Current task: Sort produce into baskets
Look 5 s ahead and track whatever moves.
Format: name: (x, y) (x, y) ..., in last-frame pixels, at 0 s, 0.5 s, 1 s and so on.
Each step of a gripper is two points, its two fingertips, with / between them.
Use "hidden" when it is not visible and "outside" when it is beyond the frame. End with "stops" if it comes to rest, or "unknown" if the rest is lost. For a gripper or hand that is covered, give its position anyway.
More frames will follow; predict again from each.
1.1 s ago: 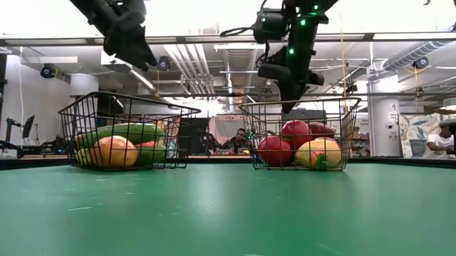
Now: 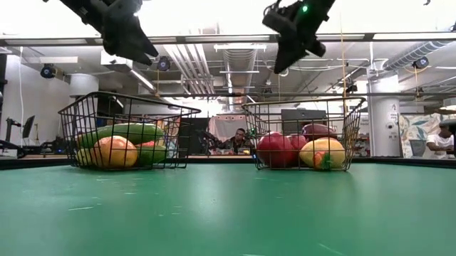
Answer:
left gripper: (157, 55)/(151, 64) (164, 57)/(155, 71) (146, 34)/(149, 51) (125, 18)/(138, 37) (110, 21)/(125, 41) (110, 44)/(125, 60) (112, 57)/(126, 71) stops
right gripper: (274, 72)/(277, 73) (272, 65)/(275, 68) (291, 60)/(293, 62) (319, 53)/(321, 56) (354, 46)/(356, 49) (367, 46)/(368, 49) (359, 59)/(360, 63) (357, 63)/(357, 66) stops

